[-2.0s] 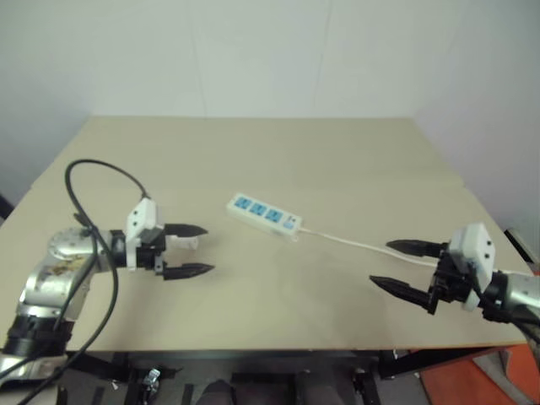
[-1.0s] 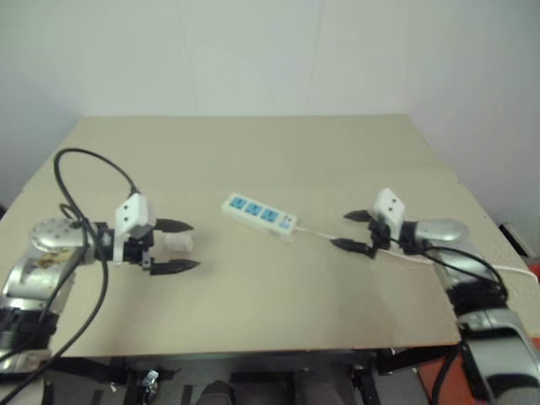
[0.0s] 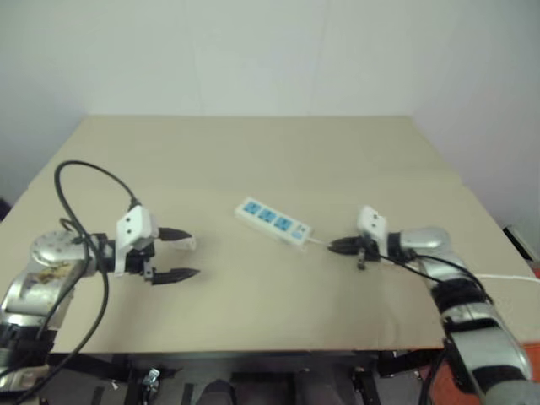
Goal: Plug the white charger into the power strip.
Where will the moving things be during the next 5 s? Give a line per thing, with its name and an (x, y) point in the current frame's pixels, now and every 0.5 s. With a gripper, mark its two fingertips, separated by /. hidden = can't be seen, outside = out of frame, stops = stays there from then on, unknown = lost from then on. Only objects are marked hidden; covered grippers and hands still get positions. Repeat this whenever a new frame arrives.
white power strip with blue sockets: (273, 222) (280, 230) (279, 230) (278, 230) (278, 230) (277, 233) (278, 233) (277, 233) (277, 234) (276, 234) (269, 246)
right gripper: (331, 243)/(327, 248) (337, 241)/(332, 253) (327, 232)/(316, 252) (315, 227)/(303, 249) (303, 228)/(290, 252) (304, 228)/(289, 251) (306, 229)/(289, 251) (311, 234)/(295, 256) (307, 233)/(290, 255) (307, 235)/(291, 256) (301, 243)/(288, 266)

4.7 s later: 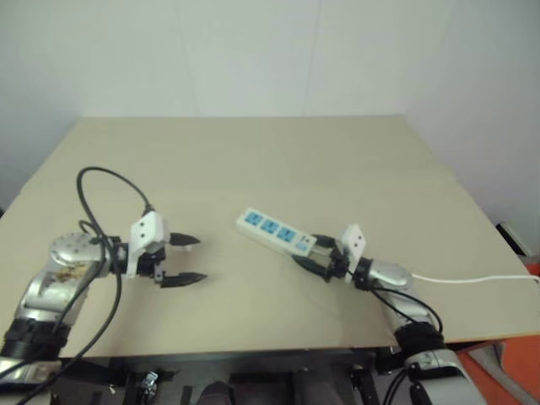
white power strip with blue sockets: (276, 234) (264, 254) (252, 275) (244, 278) stops
white charger: (177, 243) (178, 242) (178, 241) (176, 243) (175, 243) (175, 243) (174, 243) (198, 202) (225, 195) (240, 240) (246, 255)
left gripper: (201, 242)/(208, 276) (198, 226)/(197, 260) (195, 211)/(186, 244) (196, 217)/(183, 247) (196, 227)/(182, 255) (197, 235)/(183, 263) (193, 242)/(187, 255) (215, 195)/(213, 208) (239, 180)/(240, 193) (250, 220)/(251, 229) (257, 237)/(257, 248)
right gripper: (307, 235)/(291, 256) (298, 248)/(286, 274) (288, 261)/(282, 292) (281, 263)/(275, 296) (279, 263)/(273, 296) stops

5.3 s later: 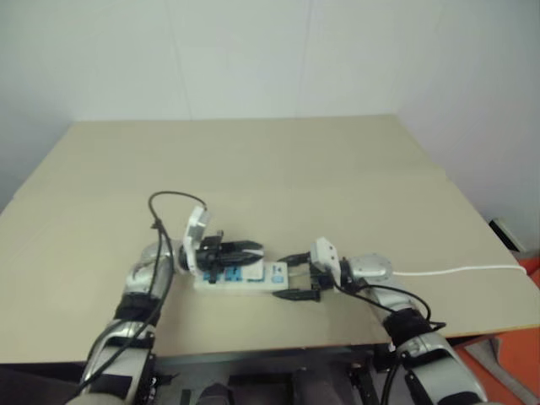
white charger: (252, 264) (254, 263) (255, 266) (255, 270) (254, 273) (253, 275) (251, 277) (251, 278) (252, 278) (254, 276) (256, 273)
left gripper: (263, 246)/(263, 256) (265, 245)/(265, 255) (266, 247)/(266, 258) (266, 252)/(266, 264) (266, 257)/(265, 269) (266, 261)/(265, 273) (262, 262)/(262, 275) (262, 262)/(262, 277) (250, 257)/(250, 289) (208, 259)/(207, 293) (206, 239)/(205, 276)

